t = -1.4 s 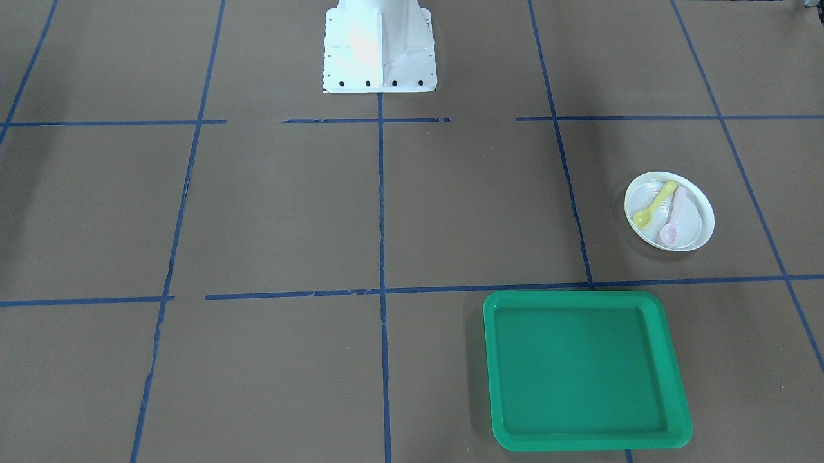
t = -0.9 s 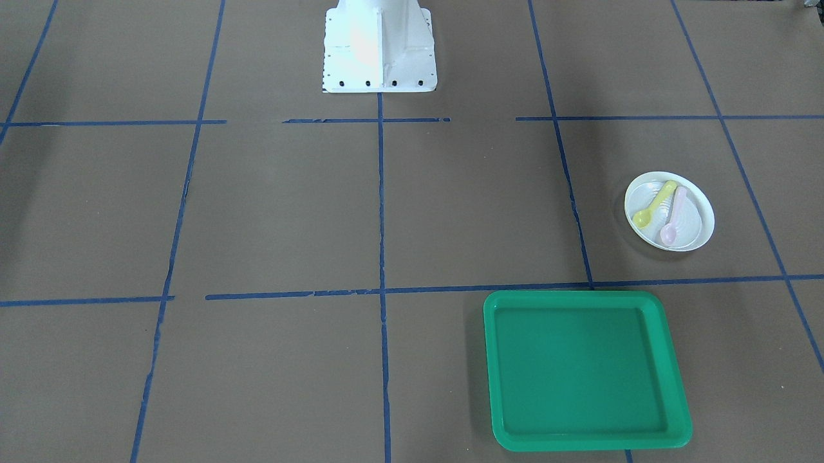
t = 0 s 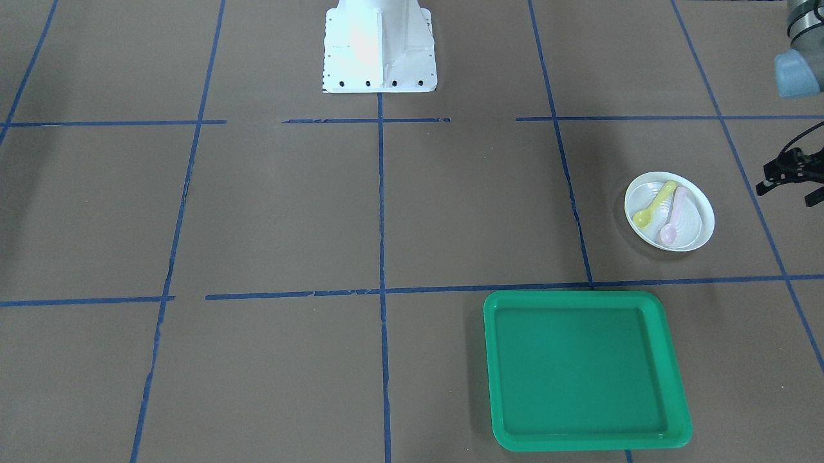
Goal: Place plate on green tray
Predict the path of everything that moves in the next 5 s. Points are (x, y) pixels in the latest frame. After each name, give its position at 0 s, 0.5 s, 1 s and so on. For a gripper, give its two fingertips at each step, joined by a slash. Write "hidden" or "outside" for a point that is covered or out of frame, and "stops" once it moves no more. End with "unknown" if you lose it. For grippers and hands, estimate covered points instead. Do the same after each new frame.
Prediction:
white plate with two spoons: (669, 211) (669, 211) (669, 211) (655, 204) (640, 196) (624, 203) (609, 266) (594, 329) (584, 369) (582, 376) (582, 376)
robot's left gripper: (801, 204)/(756, 193) (747, 230)/(707, 224) (731, 233)/(703, 228) (706, 225)/(702, 224) (692, 213)/(691, 213) (660, 204)/(659, 204) (630, 265)/(629, 265) (625, 322)/(625, 323) (626, 342)/(624, 343) (639, 326)/(612, 340) (676, 279)/(640, 283)

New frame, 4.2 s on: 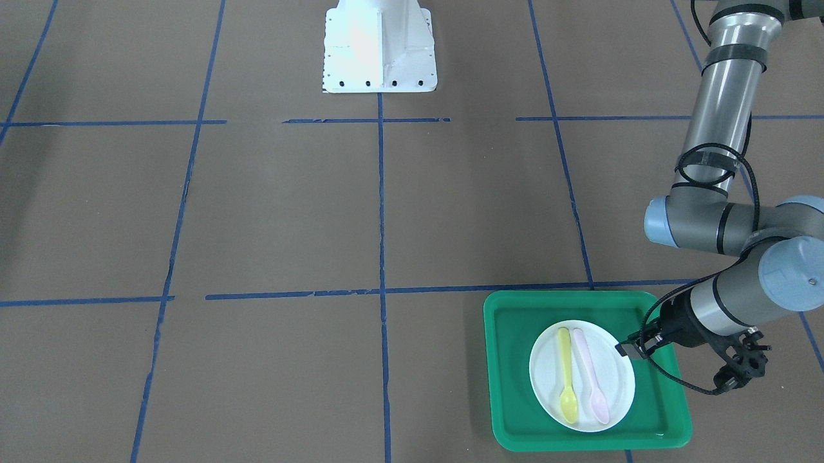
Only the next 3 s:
robot's left gripper: (627, 342)/(619, 348) (649, 307)/(617, 318) (709, 264)/(670, 264) outside/(789, 217) outside outside outside

